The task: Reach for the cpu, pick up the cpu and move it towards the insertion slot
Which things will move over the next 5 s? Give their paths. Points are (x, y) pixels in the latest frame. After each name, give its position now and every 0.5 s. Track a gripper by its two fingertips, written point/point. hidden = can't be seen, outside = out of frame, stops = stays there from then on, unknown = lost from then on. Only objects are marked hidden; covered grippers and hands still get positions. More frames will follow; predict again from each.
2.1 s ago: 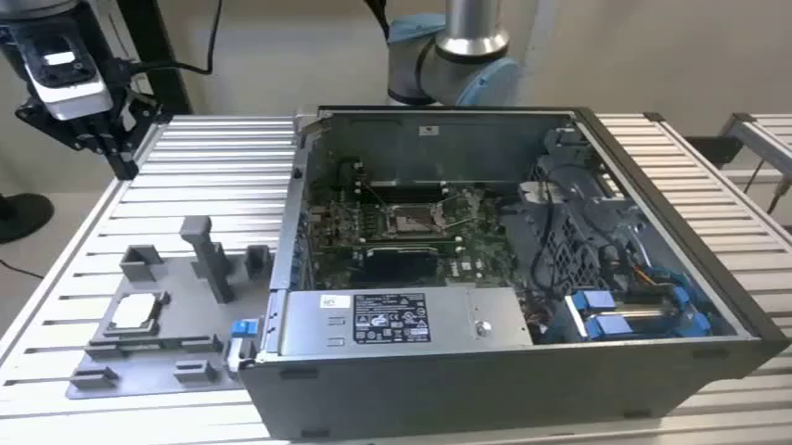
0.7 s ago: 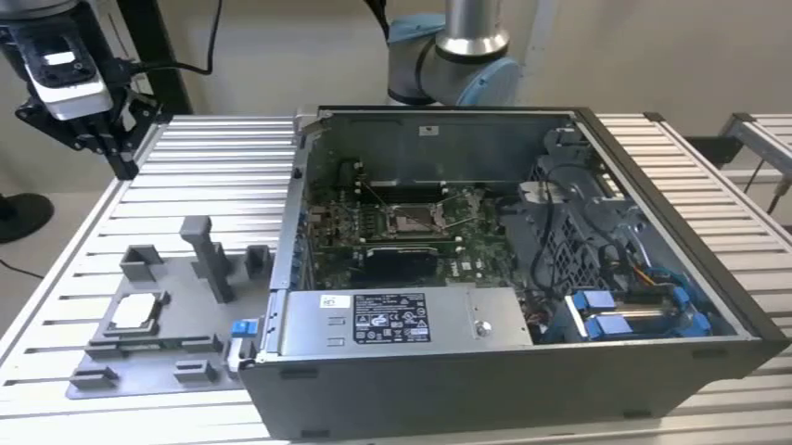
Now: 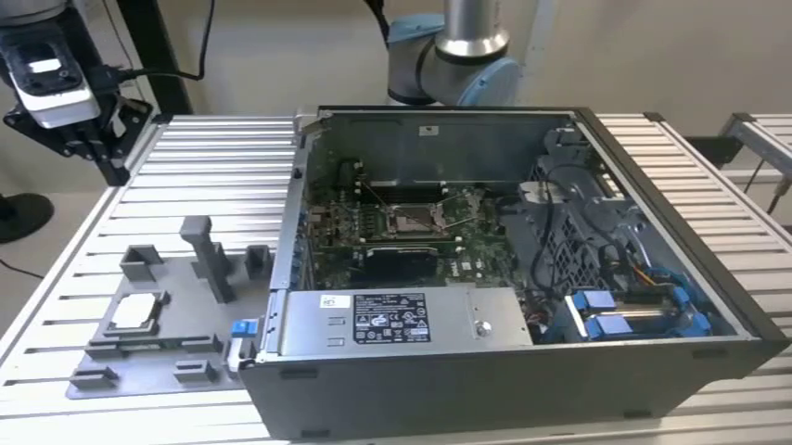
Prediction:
gripper: (116, 180)/(116, 180) (109, 189)/(109, 189) (101, 198)/(101, 198) (97, 205)/(97, 205) (97, 205)/(97, 205) (135, 195)/(47, 197) (135, 195)/(47, 197) (135, 195)/(47, 197) (135, 196)/(47, 198) (137, 201)/(50, 204) (138, 207)/(52, 210)

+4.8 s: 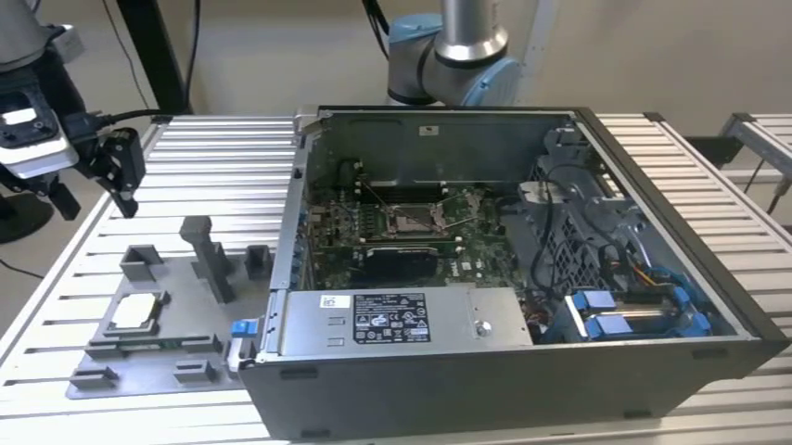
gripper: (138, 205)/(52, 207) (139, 211)/(54, 214) (140, 216)/(56, 219) (141, 220)/(58, 224) (142, 223)/(59, 227) (143, 227)/(61, 230) (144, 231)/(63, 235) (146, 237)/(65, 240) (147, 244)/(66, 248) (147, 251)/(66, 255) (148, 257)/(68, 261)

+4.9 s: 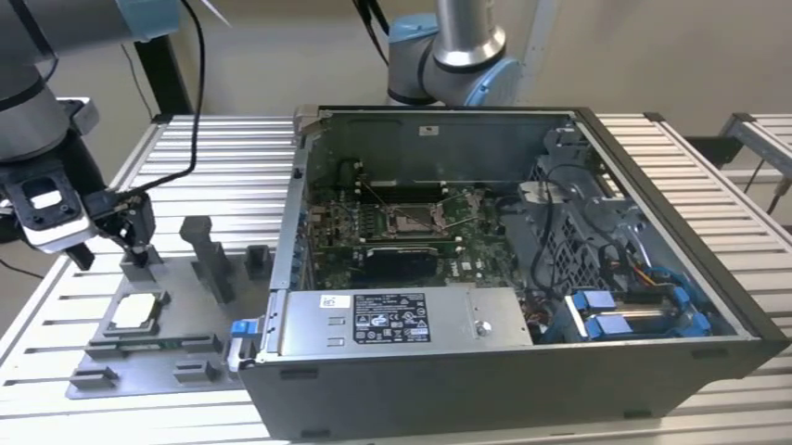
gripper: (147, 256)/(67, 260) (149, 261)/(70, 265) (151, 264)/(72, 268) (153, 267)/(75, 271) (154, 269)/(77, 274) (155, 271)/(78, 276) (156, 273)/(80, 278) (158, 276)/(82, 280) (159, 278)/(83, 283) (160, 282)/(85, 286) (160, 286)/(85, 291)

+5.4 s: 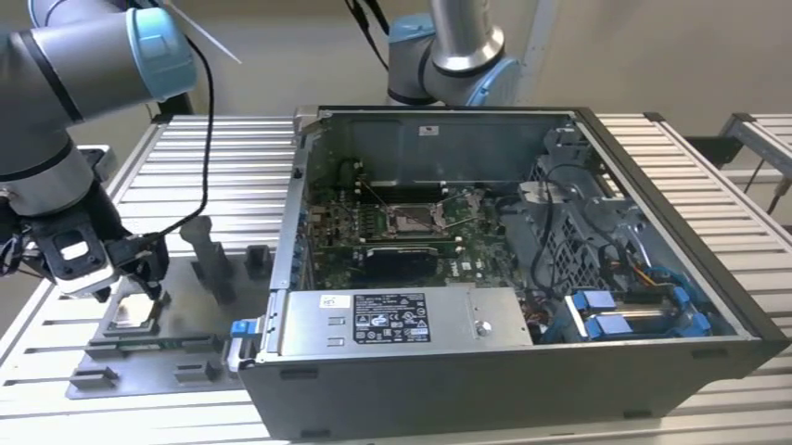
gripper: (161, 290)/(86, 294) (162, 294)/(88, 299) (163, 298)/(89, 303) (162, 301)/(89, 305) (163, 303)/(90, 308) (163, 304)/(90, 309) (164, 304)/(91, 309) (164, 304)/(91, 309) (164, 305)/(91, 309) (132, 312)/(132, 312) (132, 312)/(132, 312)

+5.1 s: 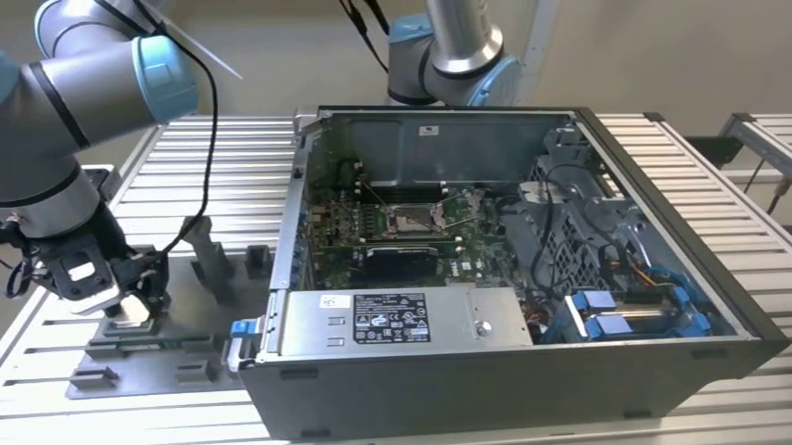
square silver CPU: (134, 310) (132, 308) (129, 304) (125, 299) (117, 291) (110, 283) (100, 270) (89, 257) (79, 244) (66, 229) (53, 214)
gripper: (132, 312)/(132, 312) (131, 311)/(131, 311) (128, 307)/(128, 307) (125, 303)/(125, 303) (119, 295)/(119, 295) (111, 283)/(111, 283) (102, 271)/(102, 271) (93, 258)/(93, 258) (83, 244)/(83, 244) (72, 229)/(72, 229) (61, 213)/(61, 213)

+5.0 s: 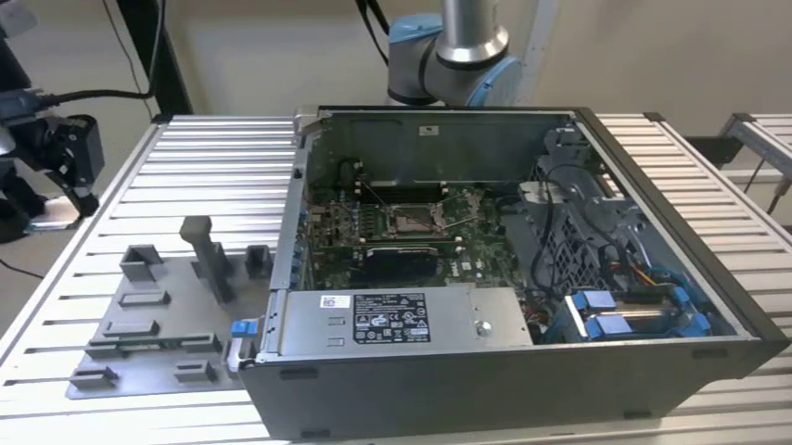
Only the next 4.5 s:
square silver CPU: (53, 214) (60, 210) (66, 206) (73, 203) (79, 199) (95, 198) (108, 197) (119, 197) (128, 197) (136, 197)
gripper: (61, 213)/(61, 213) (50, 198)/(50, 198) (51, 198)/(51, 198) (65, 198)/(65, 198) (84, 197)/(84, 197) (102, 197)/(102, 197) (116, 196)/(116, 196) (126, 196)/(126, 196) (135, 196)/(135, 196) (143, 196)/(143, 196)

